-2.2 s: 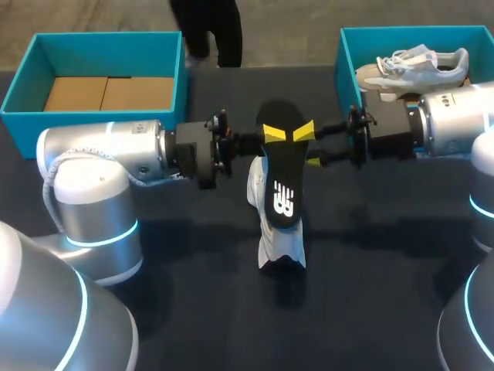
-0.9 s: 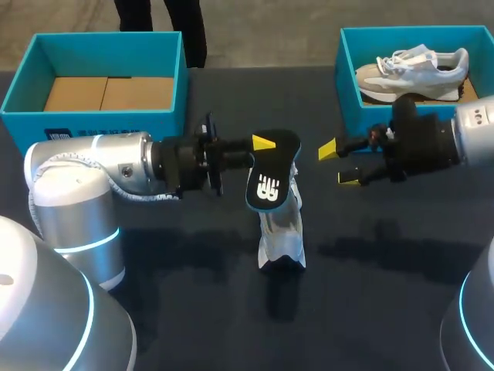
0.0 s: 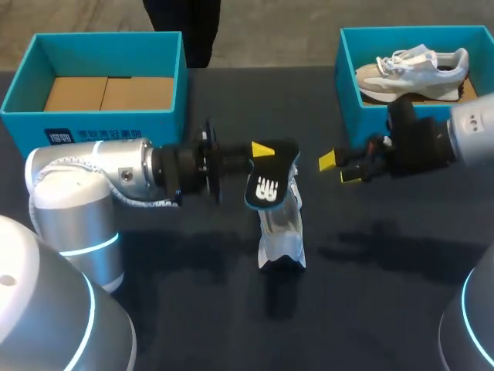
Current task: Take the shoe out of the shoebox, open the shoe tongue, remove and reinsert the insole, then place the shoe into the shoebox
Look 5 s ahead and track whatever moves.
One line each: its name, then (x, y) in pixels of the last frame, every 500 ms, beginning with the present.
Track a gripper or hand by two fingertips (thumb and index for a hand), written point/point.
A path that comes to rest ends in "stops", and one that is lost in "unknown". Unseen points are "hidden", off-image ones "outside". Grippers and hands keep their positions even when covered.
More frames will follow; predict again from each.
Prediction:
black and blue insole: (272, 173) (267, 176) (265, 172) (266, 181) (267, 190) (272, 186) (266, 189) (264, 192) (272, 198) (276, 203) (280, 206)
person's hand: outside (214, 0)/(216, 8) (222, 19)/(224, 31) (256, 31)/(259, 43) (270, 36)/(272, 48) (259, 34)/(262, 47) outside outside outside outside outside
robot's left gripper: (274, 155)/(274, 158) (271, 160)/(272, 163) (275, 161)/(275, 164) (275, 171)/(276, 173) (276, 182)/(276, 185) (278, 183)/(278, 186) (273, 187)/(273, 190) (270, 192)/(270, 195) (278, 199)/(278, 201) (280, 204)/(280, 206) (283, 206)/(283, 209)
robot's right gripper: (321, 167)/(341, 177) (316, 189)/(337, 177) (322, 207)/(347, 192) (326, 208)/(351, 191) (326, 230)/(345, 204) (325, 239)/(340, 211) (323, 239)/(339, 211) (323, 244)/(336, 214) (323, 244)/(337, 215) (322, 244)/(335, 214) (323, 239)/(336, 210)

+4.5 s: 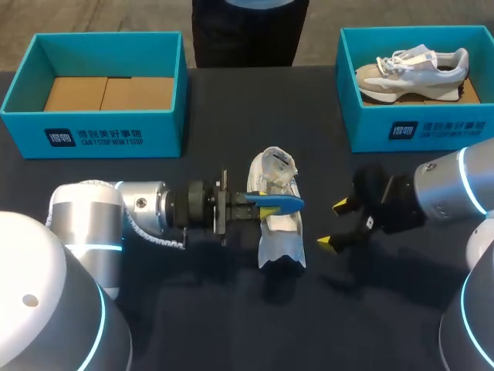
black and blue insole: (276, 203) (280, 206) (281, 208) (281, 211) (281, 215) (281, 214) (281, 212) (280, 213) (280, 210) (280, 207) (280, 205)
robot's left gripper: (280, 204)/(280, 206) (283, 206)/(283, 209) (284, 207)/(284, 209) stops

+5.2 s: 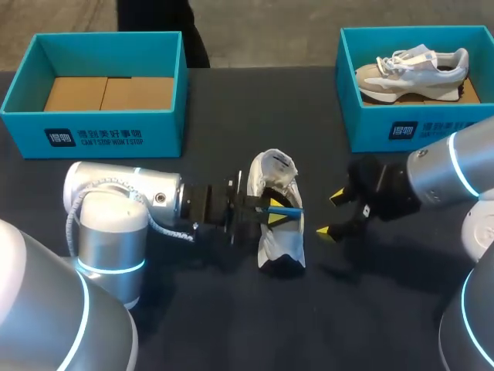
robot's left gripper: (286, 211)/(286, 214) (289, 211)/(289, 215) (291, 196)/(289, 217) (285, 213)/(285, 215) (285, 210)/(284, 215) (285, 204)/(283, 217) (283, 219)/(283, 221) (286, 209)/(284, 219) (284, 216)/(283, 222) (283, 218)/(283, 220) (285, 207)/(282, 222)
robot's right gripper: (321, 234)/(333, 204) (319, 225)/(328, 194) (317, 223)/(326, 193) (317, 224)/(328, 193) (317, 224)/(327, 193) (316, 222)/(328, 191) (321, 224)/(334, 193) stops

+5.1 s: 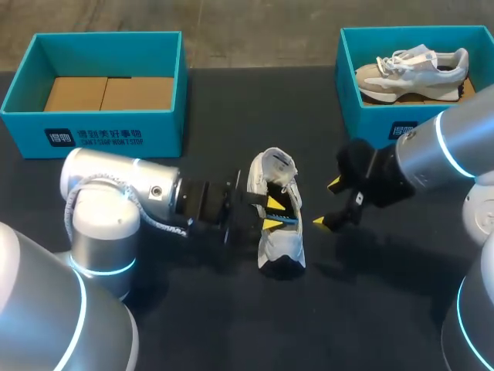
robot's left gripper: (284, 210)/(281, 222) (282, 222)/(281, 223) (285, 197)/(280, 224) (284, 183)/(276, 224) (275, 200)/(272, 209) (272, 202)/(272, 203) (276, 198)/(275, 199) (276, 197)/(276, 198) (272, 202)/(271, 202) (273, 194)/(273, 194) (272, 195)/(271, 195)
robot's right gripper: (318, 224)/(331, 193) (318, 225)/(331, 194) (317, 224)/(330, 192) (317, 224)/(330, 192) (319, 224)/(331, 193) (324, 218)/(337, 186) (326, 213)/(339, 181) (326, 213)/(339, 182) (339, 203)/(351, 171) (372, 190)/(384, 157) (399, 171)/(407, 142)

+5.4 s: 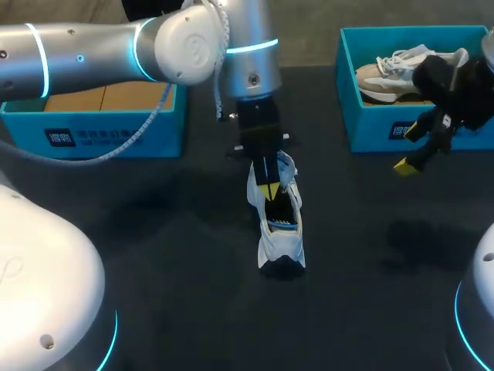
robot's left gripper: (270, 197)/(270, 197) (280, 206)/(279, 206) (277, 224)/(277, 224) (275, 225)/(275, 225) (280, 235)/(280, 235) (283, 231)/(282, 231) (278, 239)/(277, 240) (277, 230)/(277, 230) (282, 236)/(282, 236) (278, 214)/(278, 214) (277, 203)/(276, 203)

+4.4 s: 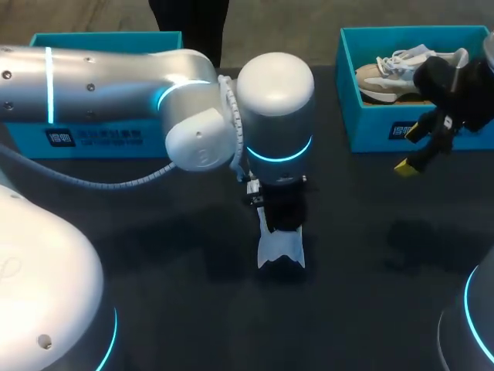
robot's left gripper: (281, 217)/(281, 217) (277, 204)/(276, 204) (284, 200)/(271, 201) (298, 196)/(258, 200) (299, 188)/(259, 192) (295, 163)/(254, 166) (281, 151)/(260, 153) (282, 165)/(269, 166) (283, 184)/(271, 184) (284, 185)/(273, 185) (281, 197)/(270, 199)

